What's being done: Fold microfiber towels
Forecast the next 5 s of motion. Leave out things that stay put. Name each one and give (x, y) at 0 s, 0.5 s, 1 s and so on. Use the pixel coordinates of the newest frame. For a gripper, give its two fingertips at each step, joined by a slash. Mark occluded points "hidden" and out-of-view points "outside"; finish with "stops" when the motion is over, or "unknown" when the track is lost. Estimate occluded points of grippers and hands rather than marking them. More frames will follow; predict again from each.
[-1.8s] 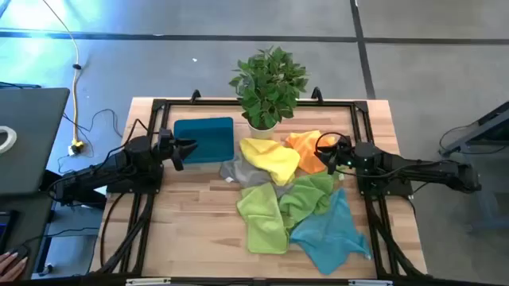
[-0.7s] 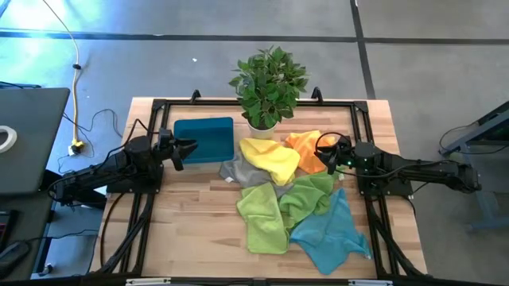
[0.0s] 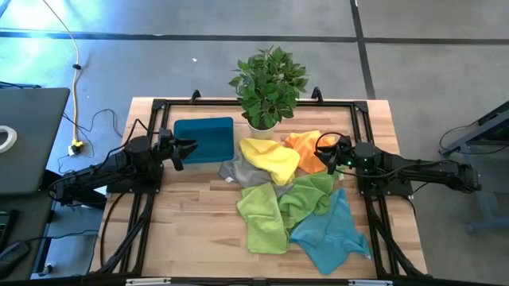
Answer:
robot's right gripper: (314, 153)/(317, 149) (314, 153)/(317, 149) (314, 153)/(317, 149) (314, 153)/(317, 149) (314, 153)/(317, 149) (321, 132)/(324, 127) (330, 113)/(335, 107) (303, 109)/(309, 103) (284, 134)/(288, 130) (286, 161)/(290, 157) (303, 155)/(309, 151)

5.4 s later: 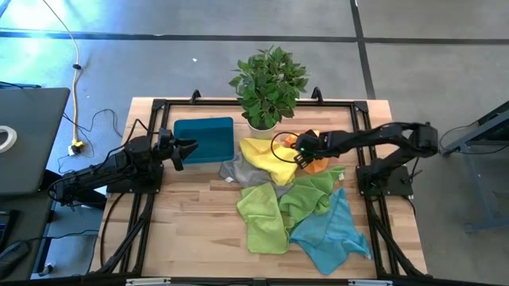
orange towel: (311, 150) (319, 143) (326, 137) stops
darker green towel: (308, 196) (308, 196) (308, 196) (308, 196) (308, 196) (311, 193) (319, 185) (326, 178) stops
robot's right gripper: (306, 154)/(313, 150) (319, 140)/(326, 137) (320, 132)/(328, 130) (298, 174)/(303, 170) (300, 192)/(304, 186) (303, 196)/(307, 189) (325, 174)/(328, 167) (322, 169)/(327, 163) (307, 203)/(313, 196) (309, 228)/(314, 221) (307, 240)/(313, 234)

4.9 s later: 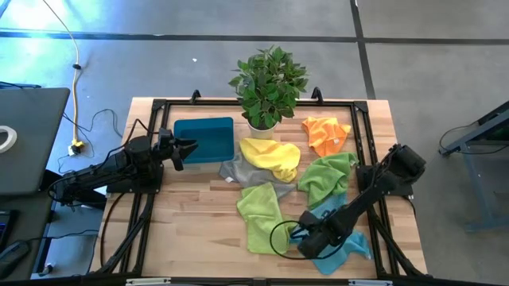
blue towel: (331, 234) (336, 232) (346, 227) stops
robot's right gripper: (307, 240)/(312, 234) (317, 235)/(323, 228) (336, 228)/(342, 222) (311, 225)/(318, 219) (288, 216)/(294, 210) (285, 207)/(291, 201) (273, 211)/(280, 205) (269, 218)/(275, 212) (265, 192)/(272, 188) (264, 177)/(271, 172) (263, 173)/(268, 167)

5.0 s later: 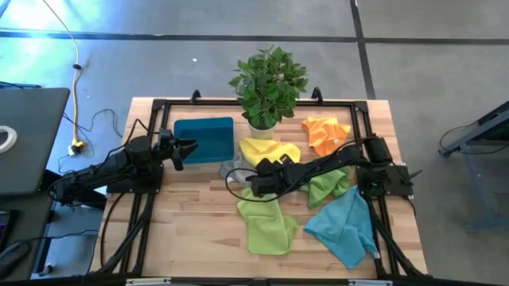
orange towel: (326, 135) (326, 135) (329, 133) (330, 132) (330, 132) (333, 131) (339, 130) stops
yellow towel: (272, 157) (275, 155) (300, 143) (302, 142) (303, 141) (310, 140) (324, 138) stops
gray towel: (254, 175) (258, 174) (282, 164) (284, 163) (287, 161) (294, 157) (310, 151) stops
robot's left gripper: (197, 142)/(199, 146) (197, 142)/(199, 146) (197, 142)/(199, 146) (197, 142)/(199, 146) (197, 142)/(199, 146) (197, 142)/(199, 146) (197, 142)/(199, 146) (197, 142)/(199, 146) (194, 136)/(196, 139) (198, 144)/(198, 147) (205, 158)/(204, 162)
robot's right gripper: (263, 173)/(268, 167) (273, 168)/(278, 162) (307, 148)/(310, 141) (294, 147)/(301, 141) (274, 167)/(279, 161) (298, 149)/(302, 143) (316, 148)/(322, 143) (304, 139)/(311, 136) (280, 146)/(285, 142) (279, 182)/(283, 176) (273, 192)/(277, 187)

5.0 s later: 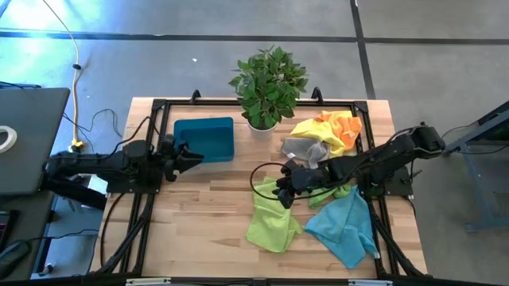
lime green towel: (273, 215) (273, 215) (273, 215) (273, 215) (273, 215) (273, 216) (272, 214) (270, 201) (268, 189) stops
robot's left gripper: (205, 158)/(204, 162) (217, 177)/(216, 183) (223, 186)/(221, 192) (222, 186)/(220, 193) (219, 188)/(217, 195) (219, 188)/(217, 195) (224, 195)/(223, 203) (234, 199)/(234, 207) (239, 198)/(240, 205) stops
robot's right gripper: (273, 192)/(277, 187) (282, 214)/(284, 208) (301, 236)/(301, 227) (298, 235)/(298, 227) (297, 235)/(297, 226) (294, 232)/(294, 231) (289, 230)/(289, 230) (277, 198)/(277, 198) (274, 188)/(274, 188) stops

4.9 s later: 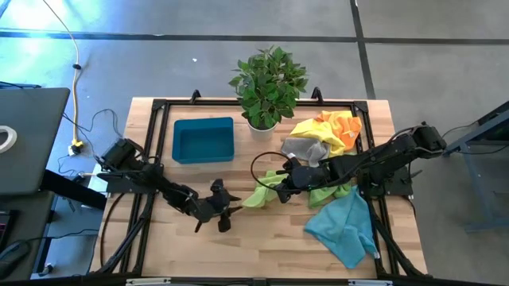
lime green towel: (268, 189) (267, 189) (261, 188) (251, 180) (246, 173) (244, 169) (244, 162) (245, 155) (247, 169) (249, 186) (252, 203)
robot's left gripper: (241, 201)/(242, 208) (249, 206)/(250, 206) (237, 196)/(237, 196) (225, 172)/(225, 172) (222, 163)/(222, 163) (213, 166)/(213, 166) (209, 148)/(209, 148) (207, 133)/(207, 133) (211, 157)/(211, 157) (224, 207)/(224, 207) (228, 235)/(228, 235)
robot's right gripper: (274, 188)/(274, 188) (274, 186)/(274, 186) (275, 190)/(275, 190) (277, 174)/(277, 174) (283, 161)/(283, 161) (285, 171)/(285, 171) (284, 166)/(284, 166) (285, 151)/(285, 151) (292, 159)/(292, 159) (297, 197)/(297, 197) (295, 223)/(295, 223)

